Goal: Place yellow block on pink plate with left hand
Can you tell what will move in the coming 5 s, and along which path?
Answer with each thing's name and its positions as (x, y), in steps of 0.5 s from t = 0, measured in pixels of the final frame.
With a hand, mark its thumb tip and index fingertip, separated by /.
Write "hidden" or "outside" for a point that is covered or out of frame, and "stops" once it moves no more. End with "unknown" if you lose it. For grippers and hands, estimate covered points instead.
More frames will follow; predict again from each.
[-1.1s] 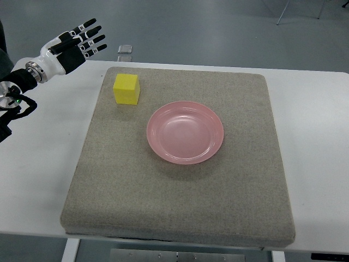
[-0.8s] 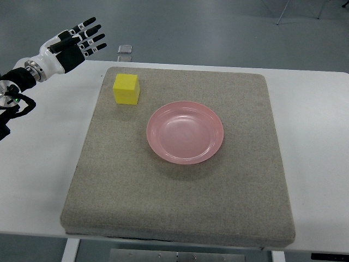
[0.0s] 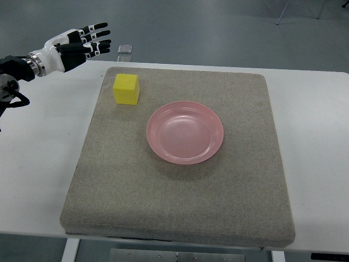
yellow block: (127, 89) (127, 89) (127, 89) (127, 90) (130, 77) (160, 94) (183, 124) (193, 128) stops
left robot hand: (109, 46)/(107, 25) (114, 81)/(122, 47) (121, 97)/(137, 63) (123, 106)/(140, 79) (129, 91)/(140, 65) (155, 109)/(174, 84) (176, 137)/(197, 114) (178, 134)/(210, 99) (170, 97)/(184, 52) (140, 56)/(134, 23) (123, 37)/(116, 16)

